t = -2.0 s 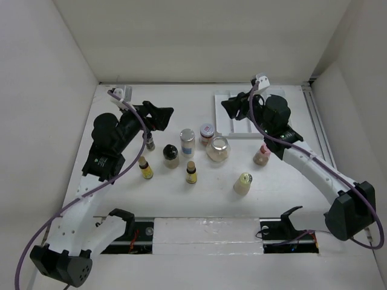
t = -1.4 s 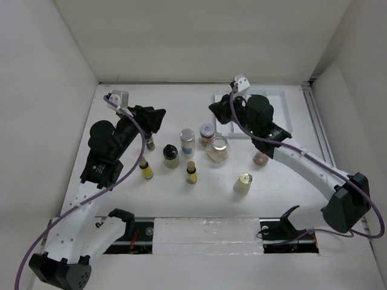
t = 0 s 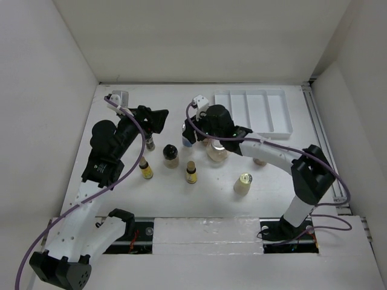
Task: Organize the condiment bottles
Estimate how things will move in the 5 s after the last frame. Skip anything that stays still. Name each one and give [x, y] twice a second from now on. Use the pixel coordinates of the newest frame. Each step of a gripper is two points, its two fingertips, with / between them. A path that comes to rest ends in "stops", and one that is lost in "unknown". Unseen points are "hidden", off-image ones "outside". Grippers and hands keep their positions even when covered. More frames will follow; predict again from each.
tall shaker with blue label: [187, 134] [211, 106] [223, 96] [224, 92] stops
round glass jar: [218, 149] [218, 149] [218, 149] [218, 149] [218, 149] [218, 149] [219, 148] [229, 138] [261, 100] [278, 93] [282, 94]
robot's right gripper: [183, 132]/[194, 125] [213, 75]/[226, 72] [221, 86]/[233, 84] [218, 85]/[233, 84] [224, 96]/[227, 95] [208, 140]/[225, 134] [211, 146]/[225, 141] [224, 128]/[239, 124] [259, 85]/[275, 88] [279, 84]/[293, 88] [280, 85]/[294, 89]

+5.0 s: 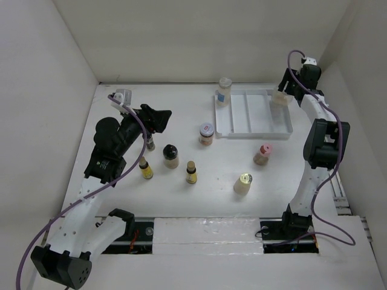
pink-capped spice bottle: [262, 155] [262, 155] [262, 155] [262, 155] [262, 155] [260, 148] [272, 109] [278, 109] stops
robot's right gripper: [280, 85]/[294, 89] [276, 87]/[290, 89] [273, 83]/[290, 84] [250, 116]/[263, 117] [254, 136]/[273, 140] [257, 142]/[267, 145] [273, 88]/[284, 92] [285, 100]/[294, 104] [278, 98]/[291, 102] [276, 101]/[293, 107] [235, 152]/[254, 149]

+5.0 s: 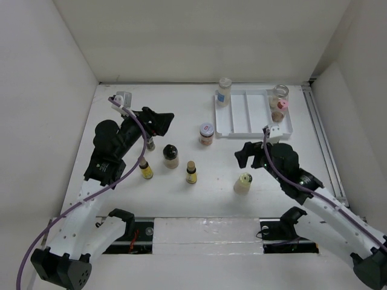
yellow-capped pale spice bottle: [243, 184] [243, 179] [248, 152] [280, 114] [281, 120] stops
short sauce jar with white lid: [206, 134] [206, 134] [206, 134] [206, 134] [206, 134] [206, 134] [206, 134] [206, 133] [219, 117] [245, 103] [241, 99]
robot's right gripper: [235, 153]/[254, 149] [233, 187]/[250, 184] [243, 139]/[255, 139] [279, 110]/[290, 113] [280, 118]/[290, 121] [276, 106]/[293, 113] [205, 130]/[221, 123] [199, 129]/[210, 124] [213, 110]/[226, 106] [241, 95]/[253, 95] [237, 87]/[249, 87]

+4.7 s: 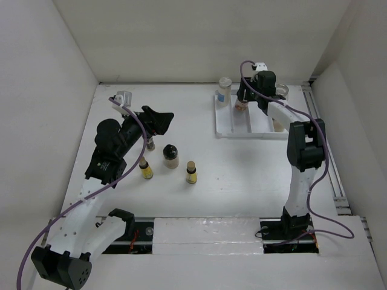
wide bottle with black domed cap: [171, 156] [171, 156] [171, 156] [171, 156] [169, 154] [168, 153] [182, 131] [212, 110] [245, 101] [259, 98] [259, 98]
robot's left gripper: [155, 112]/[172, 113] [155, 112]/[173, 113] [151, 113]/[164, 112] [146, 114]/[155, 112] [147, 114]/[157, 112] [147, 114]/[157, 112] [125, 120]/[139, 109] [120, 120]/[134, 108] [121, 121]/[135, 109] [126, 119]/[140, 108] [126, 118]/[141, 108]
robot's right gripper: [238, 93]/[250, 93] [234, 89]/[248, 88] [224, 84]/[224, 84] [166, 147]/[171, 133] [165, 151]/[169, 142] [163, 146]/[165, 141] [175, 130]/[178, 125] [247, 85]/[253, 84] [265, 82]/[270, 82] [256, 86]/[268, 86] [220, 73]/[225, 70]

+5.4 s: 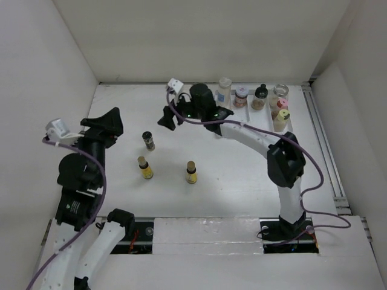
slim dark pepper shaker: [149, 141] [148, 140] [148, 139] [188, 128] [233, 114] [261, 109] [261, 115] stops
robot's left gripper: [104, 118]/[117, 107] [102, 121]/[116, 110] [106, 121]/[120, 111] [116, 121]/[132, 112] [123, 119]/[140, 111] stops
robot's right gripper: [158, 122]/[165, 110] [145, 142]/[153, 128] [144, 139]/[149, 133] [197, 80]/[205, 74] [256, 104]/[264, 104] [261, 102]/[269, 103] [259, 109]/[268, 110] [256, 113]/[271, 115] [237, 95]/[252, 94] [179, 165]/[189, 147] [180, 165]/[188, 155]

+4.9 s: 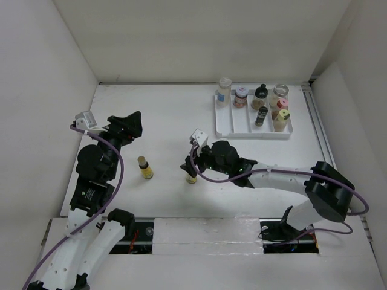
small yellow-label bottle: [191, 173] [193, 171] [202, 141] [222, 111] [224, 110] [223, 106] stops
small yellow-label bottle: [145, 168] [145, 168] [145, 168] [145, 168] [145, 168] [145, 168] [145, 168] [145, 168] [145, 168] [146, 167] [158, 154]
robot's left gripper: [122, 118]/[139, 111] [122, 118]/[139, 111] [123, 118]/[140, 111] [124, 118]/[140, 111] [126, 118]/[143, 111] [126, 117]/[143, 111] [126, 117]/[143, 110] [119, 120]/[137, 110] [112, 123]/[131, 110] [116, 122]/[135, 111] [117, 121]/[136, 111]
robot's right gripper: [180, 166]/[188, 154] [183, 165]/[186, 160] [194, 113]/[200, 109] [220, 99]/[226, 98] [220, 95]/[226, 94] [222, 90]/[228, 90] [219, 89]/[233, 89] [175, 109]/[183, 97] [148, 166]/[145, 148] [140, 169]/[139, 159] [160, 138]/[160, 133]

